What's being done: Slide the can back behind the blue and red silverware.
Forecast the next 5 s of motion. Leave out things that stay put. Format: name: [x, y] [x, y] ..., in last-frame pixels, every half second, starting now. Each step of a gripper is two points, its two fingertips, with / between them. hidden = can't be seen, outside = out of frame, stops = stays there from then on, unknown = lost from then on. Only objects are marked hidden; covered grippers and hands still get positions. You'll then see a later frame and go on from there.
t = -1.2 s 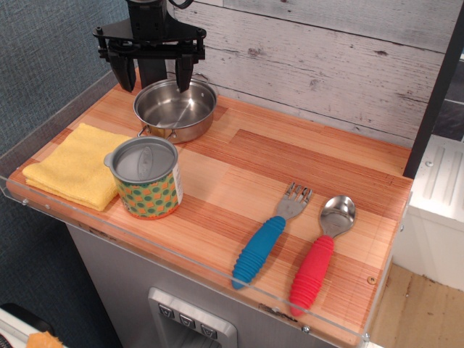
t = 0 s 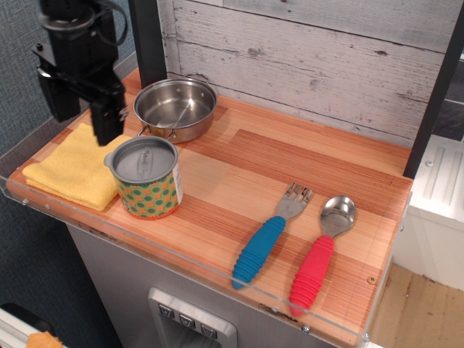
peas and carrots can: [147, 178] [148, 178] [152, 176] [170, 166] [214, 150] [254, 137] [277, 129] [302, 131] [322, 132] [334, 134] [336, 135]
black robot gripper: [67, 118]/[107, 143] [63, 156]/[92, 190] [96, 170]/[122, 207] [123, 164]/[148, 197] [170, 155]/[194, 185] [211, 144]/[236, 171] [235, 135]/[261, 162] [259, 133]/[286, 159] [268, 128]/[297, 153] [256, 124]/[289, 148] [206, 120]/[247, 137]

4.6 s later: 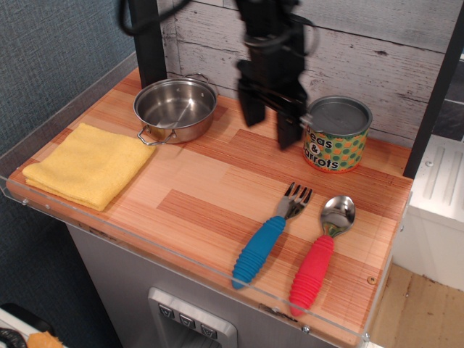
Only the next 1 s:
black robot gripper: [254, 123]/[287, 147] [194, 119]/[236, 135] [135, 114]/[186, 122]

